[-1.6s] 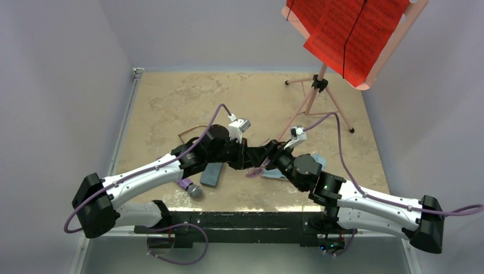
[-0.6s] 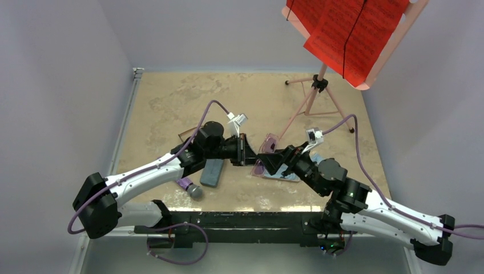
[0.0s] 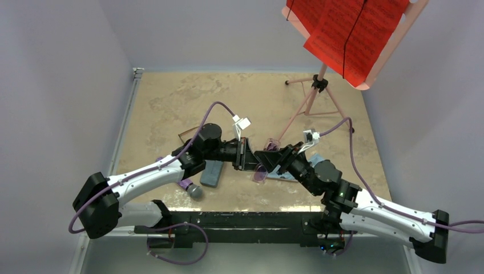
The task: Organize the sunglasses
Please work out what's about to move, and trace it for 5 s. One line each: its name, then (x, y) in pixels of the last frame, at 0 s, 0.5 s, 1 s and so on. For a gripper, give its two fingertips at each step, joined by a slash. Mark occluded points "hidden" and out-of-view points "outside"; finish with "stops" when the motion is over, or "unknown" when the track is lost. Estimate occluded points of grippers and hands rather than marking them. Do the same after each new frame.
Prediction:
pink sunglasses with purple lenses: (266, 160) (265, 160) (265, 160) (268, 166) (272, 167) (268, 164) (266, 163) (263, 162) (269, 165) (276, 170) (280, 172)
robot's left gripper: (265, 169)/(265, 169) (265, 169)/(265, 169) (265, 169)/(265, 169) (256, 166)/(260, 167) (254, 166)/(258, 171) (259, 170)/(261, 174) (264, 170)/(264, 171) (262, 171)/(263, 172) (260, 160)/(261, 162) (272, 170)/(272, 173) (274, 171)/(274, 174)
robot's right gripper: (256, 151)/(265, 149) (257, 151)/(262, 150) (255, 155)/(258, 153) (258, 160)/(261, 158) (264, 164)/(267, 163) (258, 157)/(260, 156) (256, 155)/(258, 155) (264, 157)/(277, 157) (311, 155)/(328, 167) (318, 154)/(333, 166) (316, 154)/(332, 164)

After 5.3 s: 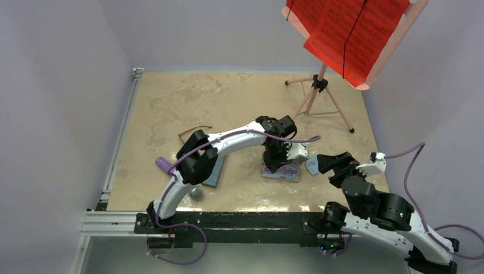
robot's left gripper: (275, 170)/(275, 173) (273, 173)/(273, 175) (275, 172)/(275, 176) (275, 170)/(274, 180) (276, 167)/(275, 184) (276, 164)/(275, 183) (265, 162)/(270, 183) (244, 173)/(257, 181) (259, 182)/(272, 186) (263, 177)/(277, 180) (264, 177)/(278, 180)
robot's right gripper: (319, 154)/(334, 165) (319, 155)/(333, 166) (318, 155)/(333, 166) (319, 156)/(334, 167) (319, 156)/(333, 167) (318, 156)/(332, 167) (300, 156)/(319, 162) (283, 150)/(304, 153) (275, 146)/(294, 149) (272, 157)/(287, 160) (270, 167)/(284, 169)

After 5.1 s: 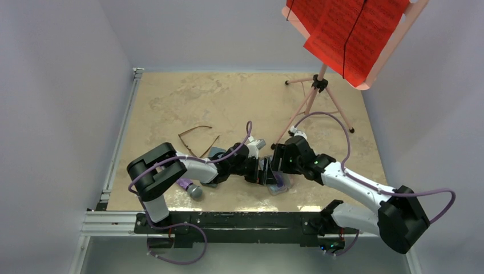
pink glasses case: (278, 173) (279, 172) (279, 172) (278, 172) (276, 172) (275, 173) (274, 174) (271, 174) (258, 161) (241, 131) (246, 124)
robot's left gripper: (264, 179)/(278, 182) (264, 178)/(278, 181) (264, 178)/(278, 181) (264, 178)/(278, 181) (264, 178)/(278, 181) (264, 178)/(278, 181) (247, 159)/(263, 165) (181, 170)/(202, 162) (176, 176)/(198, 168) (186, 178)/(207, 171) (192, 179)/(213, 174)
robot's right gripper: (270, 166)/(285, 168) (278, 159)/(294, 163) (288, 160)/(298, 163) (283, 162)/(286, 163) (277, 163)/(280, 164) (268, 171)/(270, 171) (265, 159)/(282, 160) (264, 175)/(283, 170) (250, 165)/(266, 161) (235, 125)/(250, 126) (235, 116)/(256, 117)

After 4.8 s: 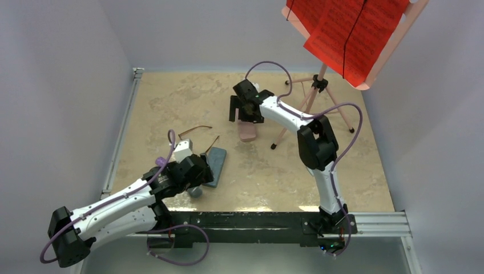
blue-grey glasses case: (213, 167) (213, 167) (213, 167) (215, 167) (223, 168) (238, 172) (242, 172) (241, 171) (241, 177) (242, 184) (243, 183)
robot's left gripper: (190, 178)/(211, 173) (200, 174)/(222, 173) (204, 167)/(226, 167) (206, 167)/(224, 167) (217, 166)/(232, 167) (239, 170)/(247, 176) (243, 170)/(247, 177) (240, 169)/(243, 177) (244, 180)/(242, 191) stops
robot's right gripper: (234, 120)/(254, 121) (256, 130)/(276, 132) (265, 151)/(283, 152) (267, 155)/(285, 156) (264, 161)/(279, 160) (251, 168)/(257, 158) (246, 170)/(247, 162) (252, 183)/(252, 182) (249, 187)/(248, 169) (251, 197)/(245, 178) (245, 196)/(241, 179)

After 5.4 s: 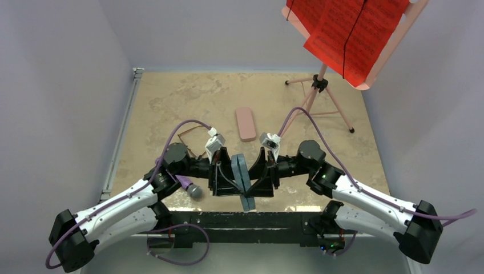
blue-grey glasses case: (243, 182) (238, 182) (237, 179) (236, 179) (235, 181) (235, 183) (236, 186) (235, 189) stops
robot's left gripper: (246, 178)/(244, 191) (240, 177)/(237, 193) (237, 180)/(237, 191) (233, 186)/(236, 189) (229, 191)/(236, 188) (228, 195)/(233, 190) (228, 196)/(236, 189) (227, 197)/(235, 194) stops
robot's right gripper: (245, 194)/(242, 181) (248, 189)/(247, 177) (244, 184)/(245, 175) (242, 179)/(241, 178) (242, 179)/(241, 182) (242, 172)/(244, 173) (248, 173)/(253, 174) (246, 189)/(248, 177) (239, 188)/(243, 176) (238, 190)/(242, 179) (238, 192)/(242, 183)

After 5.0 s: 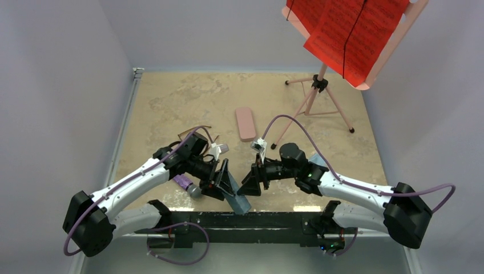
blue-grey glasses case: (234, 191) (235, 183) (237, 190) (237, 198) (237, 198) (237, 196) (238, 188) (238, 184) (240, 183) (243, 185) (243, 187)
robot's left gripper: (225, 199)/(235, 195) (222, 196)/(232, 193) (229, 197)/(237, 194) (237, 186)/(237, 186) (216, 195)/(232, 189) (216, 192)/(231, 183) (224, 183)/(237, 174) (227, 182)/(240, 173) (232, 179)/(242, 174) (241, 177)/(246, 178) (242, 177)/(245, 180)
robot's right gripper: (238, 192)/(242, 183) (239, 180)/(246, 176) (239, 194)/(241, 185) (239, 195)/(247, 187) (234, 197)/(247, 191) (232, 205)/(242, 201) (235, 191)/(243, 190) (236, 188)/(243, 187) (229, 190)/(245, 185) (239, 195)/(248, 185) (241, 190)/(246, 179)

